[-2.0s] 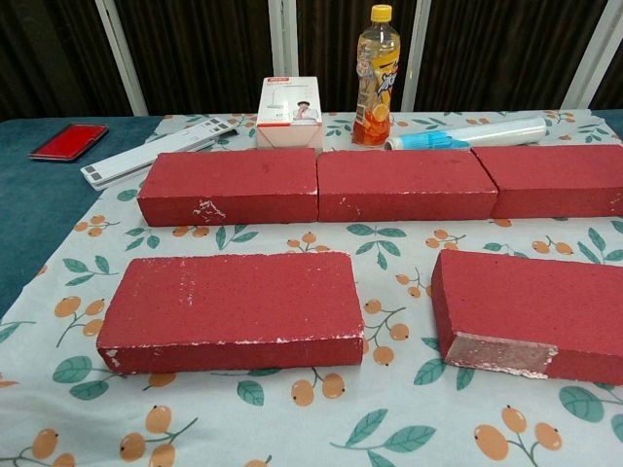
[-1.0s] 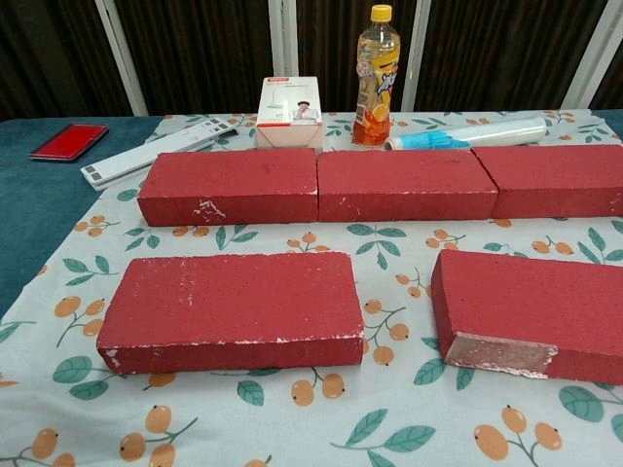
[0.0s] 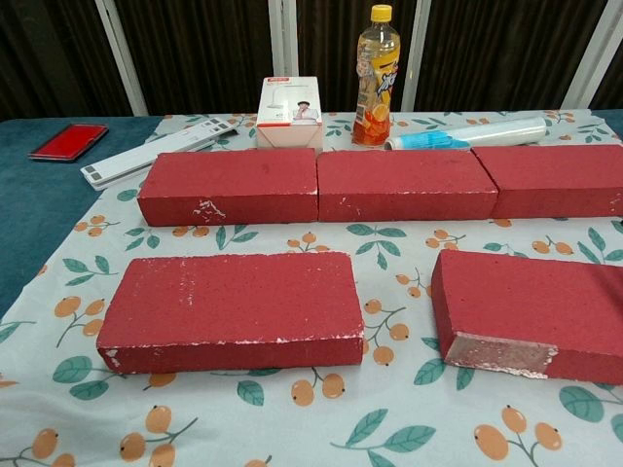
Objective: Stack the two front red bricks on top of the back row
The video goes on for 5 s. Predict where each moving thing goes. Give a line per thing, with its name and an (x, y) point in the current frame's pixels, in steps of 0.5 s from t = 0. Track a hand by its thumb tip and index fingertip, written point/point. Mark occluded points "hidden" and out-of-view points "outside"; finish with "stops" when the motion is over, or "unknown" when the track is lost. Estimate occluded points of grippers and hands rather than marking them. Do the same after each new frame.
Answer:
red brick with grey patch: (541, 315) (541, 315) (541, 315) (541, 312) (539, 304) (532, 260) (522, 168) (488, 119) (456, 123) (457, 131) (477, 129)
right robot hand: outside (616, 366)/(564, 241) (580, 370)/(525, 249) (555, 361)/(506, 248) (551, 352)/(505, 243) (541, 304)/(498, 201) (525, 202)/(489, 104) (480, 143)/(449, 63) (444, 144)/(413, 80) (446, 152)/(414, 88) (467, 150)/(436, 83)

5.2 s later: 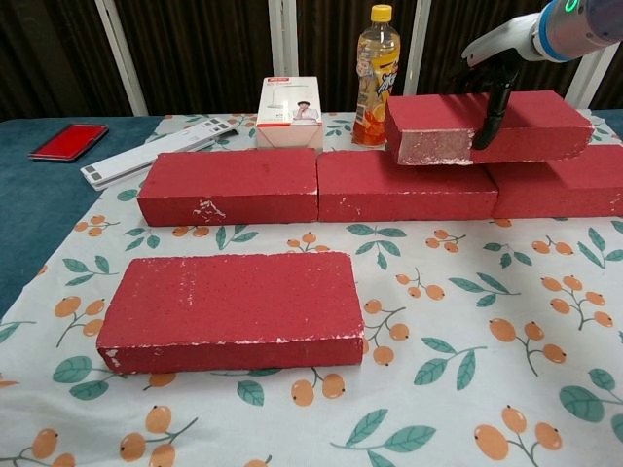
red brick with grey patch: (486, 127) (484, 134) (483, 140) (484, 149) (486, 154) stops
right robot hand: (476, 148)/(446, 81) (474, 153)/(443, 89) (473, 160)/(441, 97) (476, 168)/(442, 110) (477, 174)/(443, 119) (483, 177)/(444, 121) (484, 177)/(447, 119) (487, 176)/(449, 117) (483, 147)/(446, 76) (478, 119)/(443, 36) outside

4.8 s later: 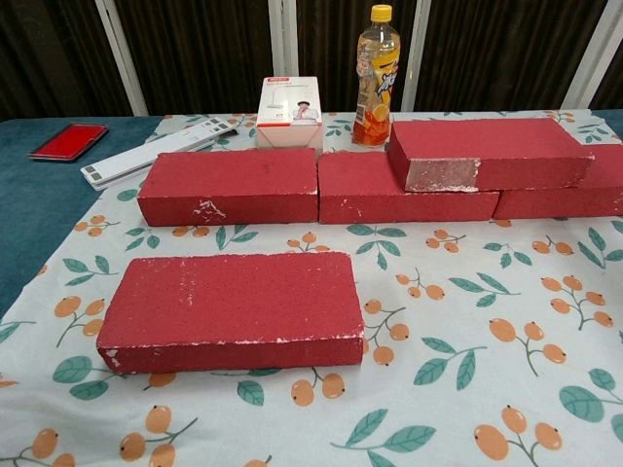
left robot hand: outside outside outside (40, 218)/(134, 113) (111, 285)/(200, 177) (148, 337)/(226, 225) (175, 332)/(234, 219) (196, 332)/(244, 219) (203, 343)/(249, 233) (206, 355)/(253, 246) (212, 354)/(256, 245)

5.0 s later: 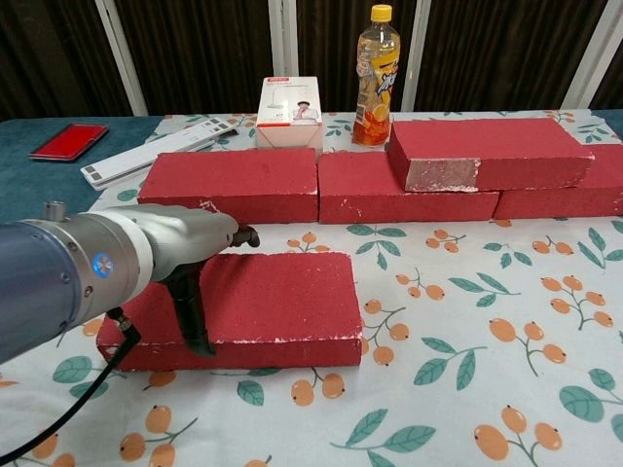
red brick with chipped edges: (233, 312) (233, 311) (231, 284) (244, 172) (265, 124) (282, 122) (303, 138) (312, 151) (314, 153) (318, 156) (319, 158)
left robot hand: (212, 354)/(256, 245) (211, 357)/(254, 250) (209, 327)/(253, 226) (220, 214)/(262, 116) (243, 154)/(272, 75) (266, 142)/(291, 80) (286, 158)/(309, 99) (296, 169)/(317, 112) (297, 172)/(319, 115) (301, 175)/(322, 119) (302, 177)/(322, 120)

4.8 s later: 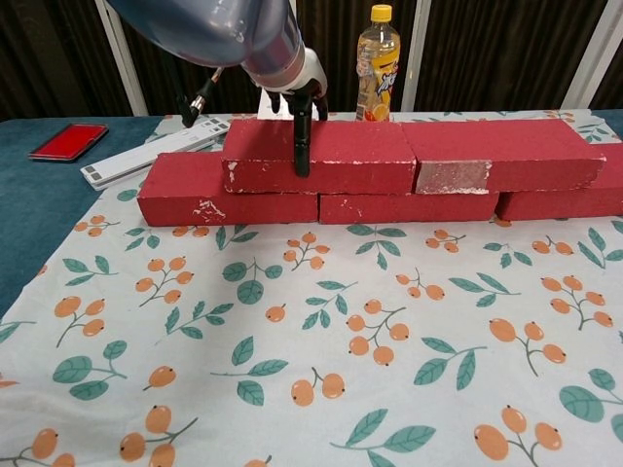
left robot hand: (303, 176)/(323, 120) (301, 178)/(320, 121) (299, 172)/(318, 119) (301, 159)/(320, 106) (268, 132)/(290, 72) (169, 112)/(199, 44) (148, 169)/(183, 108) (179, 192)/(214, 129) (198, 196)/(232, 134) (174, 181)/(210, 117) (116, 152)/(157, 84)

